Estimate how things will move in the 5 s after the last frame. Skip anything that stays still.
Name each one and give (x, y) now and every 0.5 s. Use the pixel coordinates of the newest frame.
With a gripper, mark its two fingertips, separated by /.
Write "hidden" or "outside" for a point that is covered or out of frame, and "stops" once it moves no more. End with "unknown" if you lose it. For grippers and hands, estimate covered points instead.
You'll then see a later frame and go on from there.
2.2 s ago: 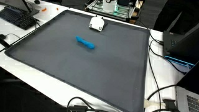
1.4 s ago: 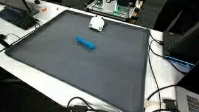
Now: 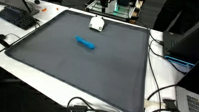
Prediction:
white dough cutter: (97, 24) (97, 24) (97, 24) (97, 24) (96, 24) (98, 22) (102, 19) (105, 16) (107, 16) (108, 18) (107, 20)
gripper: (106, 8)/(103, 13) (103, 12)/(100, 18) (102, 15)/(98, 21) (100, 18)/(96, 24) (99, 21)/(97, 24) (96, 23)/(96, 23) (96, 20)/(96, 21) (105, 16)/(105, 16) (111, 16)/(111, 17) (109, 18)/(109, 18) (108, 18)/(109, 19)

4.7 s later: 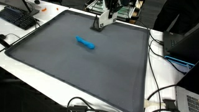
white dough cutter: (108, 18) (105, 23) (98, 32) (91, 39) (90, 42) (89, 44) (88, 45) (88, 46) (89, 45) (92, 43) (95, 43)
gripper: (109, 18)/(109, 18) (107, 22)/(107, 22) (98, 30)/(99, 30) (92, 37)/(93, 38) (90, 41)/(91, 41) (90, 42)/(90, 42) (89, 43)/(90, 43) (89, 43)/(90, 43) (90, 42)/(91, 43) (94, 40)/(94, 41) (97, 41)/(98, 41)

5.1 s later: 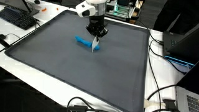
white dough cutter: (95, 44) (88, 39) (85, 38) (85, 39) (86, 40) (86, 41) (87, 41) (89, 41) (89, 41) (85, 38) (81, 37)
gripper: (97, 41)/(97, 41) (90, 37)/(90, 37) (86, 35)/(86, 35) (86, 37)/(87, 37) (87, 38)/(88, 38) (88, 39)/(88, 39) (88, 39)/(89, 40) (91, 40)/(91, 40) (91, 39)/(92, 39) (87, 36)/(87, 36) (82, 35)/(83, 35)

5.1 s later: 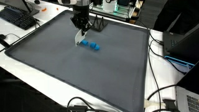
white dough cutter: (81, 37) (81, 38) (82, 40) (83, 40) (83, 40) (82, 39) (78, 37) (75, 34) (76, 35) (77, 36) (78, 37)
gripper: (82, 35)/(83, 35) (82, 36)/(83, 37) (83, 37)/(84, 38) (84, 38)/(85, 38) (85, 38)/(85, 38) (83, 37)/(84, 37) (79, 33)/(80, 34) (76, 32)/(77, 33) (78, 33)/(78, 34) (79, 35)/(80, 35) (80, 35)/(81, 35)

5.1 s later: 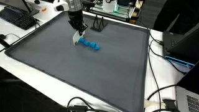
white dough cutter: (79, 37) (80, 36) (83, 34) (86, 25) (92, 18) (99, 16) (100, 17) (98, 20) (97, 23) stops
gripper: (80, 35)/(81, 35) (82, 34)/(82, 34) (84, 32)/(84, 32) (86, 24)/(86, 24) (95, 18)/(95, 18) (101, 15)/(101, 15) (101, 17)/(101, 18) (100, 20)/(99, 20) (98, 23)/(98, 23) stops

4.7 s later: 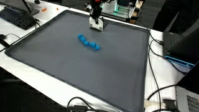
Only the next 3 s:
gripper: (97, 24)/(97, 24) (97, 24)/(97, 24) (97, 24)/(97, 24) (98, 23)/(97, 25) (99, 16)/(95, 21) (96, 7)/(95, 14) (94, 1)/(98, 8)

